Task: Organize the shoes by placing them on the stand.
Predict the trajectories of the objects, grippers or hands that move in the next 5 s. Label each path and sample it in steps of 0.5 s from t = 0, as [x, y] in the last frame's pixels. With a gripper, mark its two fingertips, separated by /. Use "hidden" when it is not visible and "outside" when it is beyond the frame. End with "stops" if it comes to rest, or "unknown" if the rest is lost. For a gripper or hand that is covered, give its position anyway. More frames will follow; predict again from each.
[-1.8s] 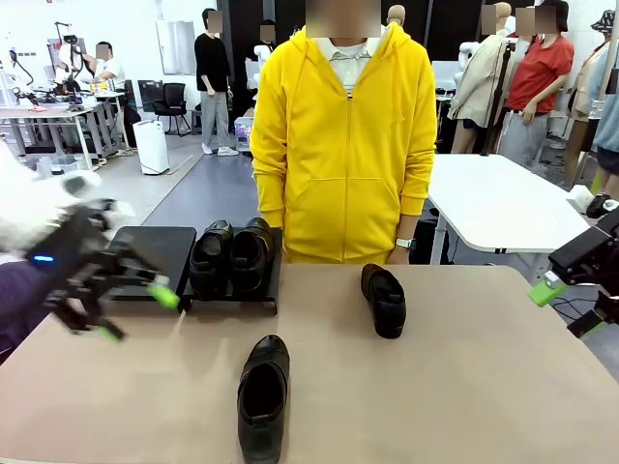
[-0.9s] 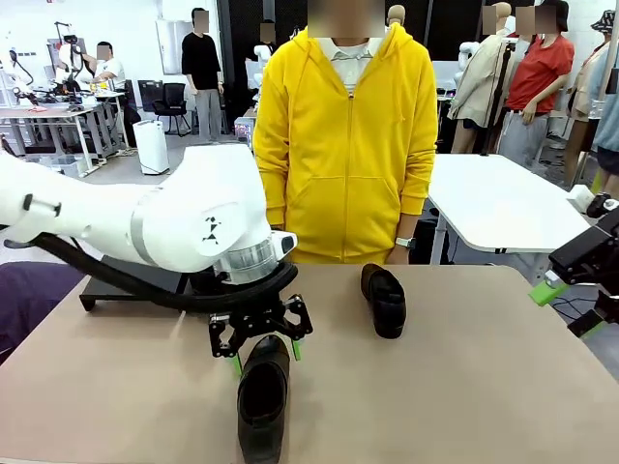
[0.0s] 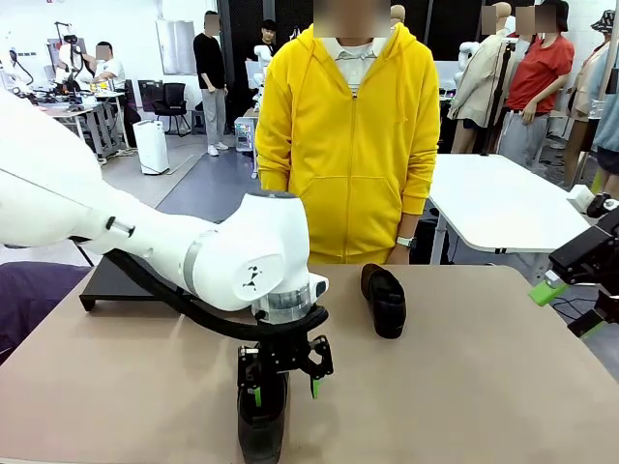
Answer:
black leather shoe: [263, 399] [263, 399] [264, 399] [262, 391] [179, 342] [52, 337] [44, 339] [54, 309] [84, 232] [104, 238] [115, 245]
robot's left gripper: [316, 391]/[265, 399] [315, 394]/[273, 399] [301, 398]/[285, 400] [287, 383]/[284, 384] [199, 332]/[196, 332] [49, 313]/[46, 314] [72, 320]/[68, 321] [63, 300]/[60, 301] [101, 229]/[99, 229] [126, 228]/[124, 227] [131, 246]/[129, 246]

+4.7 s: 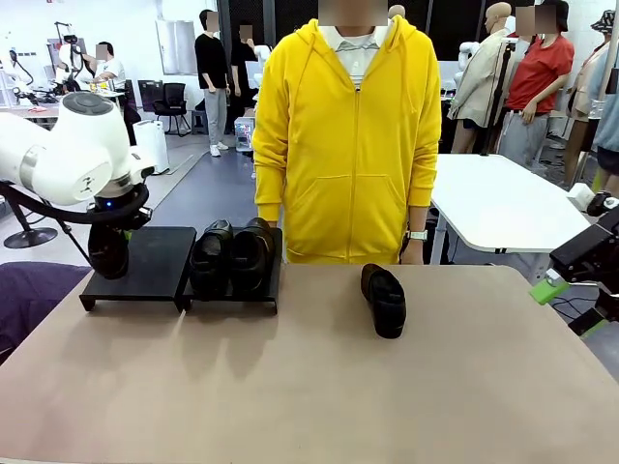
black leather shoe: [112, 241] [116, 247] [120, 253] stops
robot's left gripper: [127, 235]/[125, 234] [131, 251]/[129, 251] [132, 250]/[123, 248] [138, 244]/[108, 239] [137, 235]/[94, 228] [59, 278]/[18, 283] [19, 293]/outside [33, 297]/[1, 307] stops
robot's right gripper: [571, 332]/[534, 300] [571, 332]/[534, 300] [571, 332]/[534, 300] [571, 332]/[534, 300] [571, 332]/[534, 300] [571, 332]/[534, 300] [571, 332]/[534, 300] [571, 332]/[534, 300] [571, 332]/[534, 300] [438, 280]/[399, 271] [407, 267]/[367, 266]

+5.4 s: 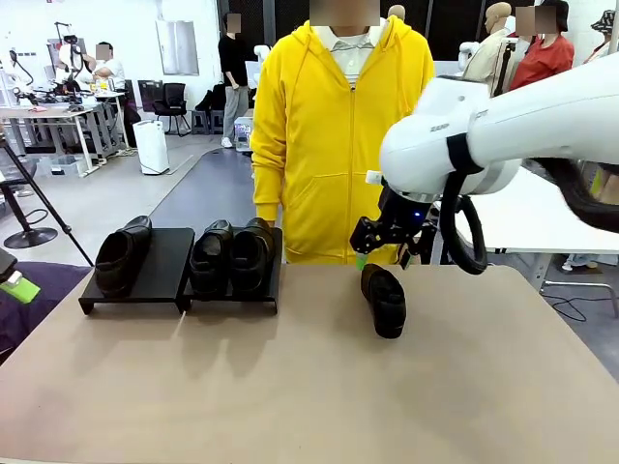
black leather shoe: [384, 301] [384, 301] [384, 301] [384, 300] [385, 299] [393, 286] [419, 293] [441, 334] [412, 343] [343, 363] [302, 377]
robot's right gripper: [402, 267]/[361, 265] [388, 273]/[350, 270] [388, 293]/[351, 288] [382, 294]/[352, 290] [375, 296]/[363, 295] [378, 282]/[376, 281] [407, 261]/[405, 260] [426, 322]/[424, 322] [413, 325]/[410, 325] [311, 354]/[309, 353] [282, 367]/[280, 366]

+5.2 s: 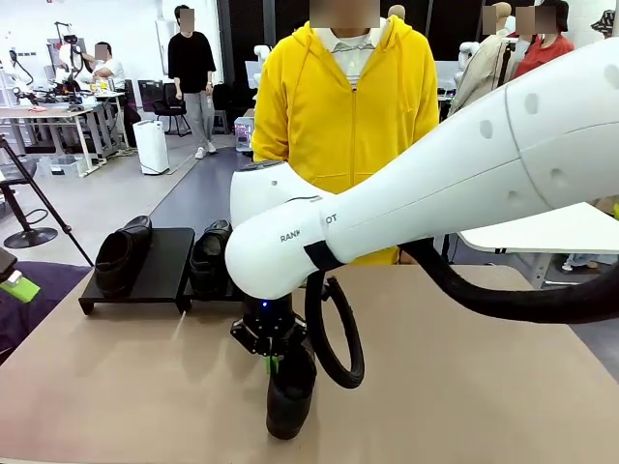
black leather shoe: [291, 379] [284, 381] [278, 383] stops
robot's left gripper: [32, 296]/outside [32, 296]/outside [32, 296]/outside [31, 296]/outside [31, 295]/outside [31, 295]/outside [31, 295]/outside [74, 295]/[33, 303] [238, 325]/[191, 326] [263, 353]/[217, 351] [275, 365]/[230, 363]
robot's right gripper: [273, 370]/[271, 370] [275, 366]/[259, 365] [296, 341]/[253, 339] [429, 325]/[375, 319] [537, 317]/[498, 290] [546, 308]/[507, 277] stops

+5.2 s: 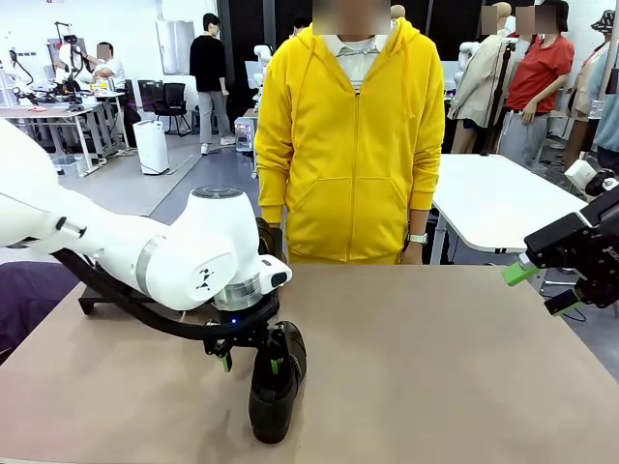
black leather shoe: [278, 383] [278, 383] [277, 383] [261, 312] [156, 274] [113, 261] [126, 250] [145, 227] [164, 229] [164, 247] [163, 252]
robot's left gripper: [277, 368]/[233, 365] [269, 371]/[246, 369] [261, 370]/[259, 369] [253, 310]/[250, 309] [131, 256]/[128, 256] [92, 260]/[90, 260] [101, 260]/[98, 260] [129, 215]/[127, 216] [151, 232]/[149, 232] [150, 245]/[148, 245] [152, 245]/[144, 246]

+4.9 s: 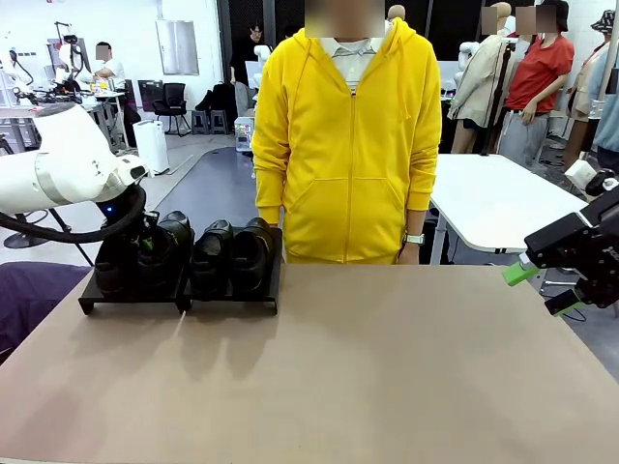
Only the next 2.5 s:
robot's left gripper: [151, 246]/[146, 247] [160, 232]/[137, 234] [145, 216]/[108, 217] [68, 265]/[35, 267] [46, 263]/[33, 276] [52, 269]/[36, 278]

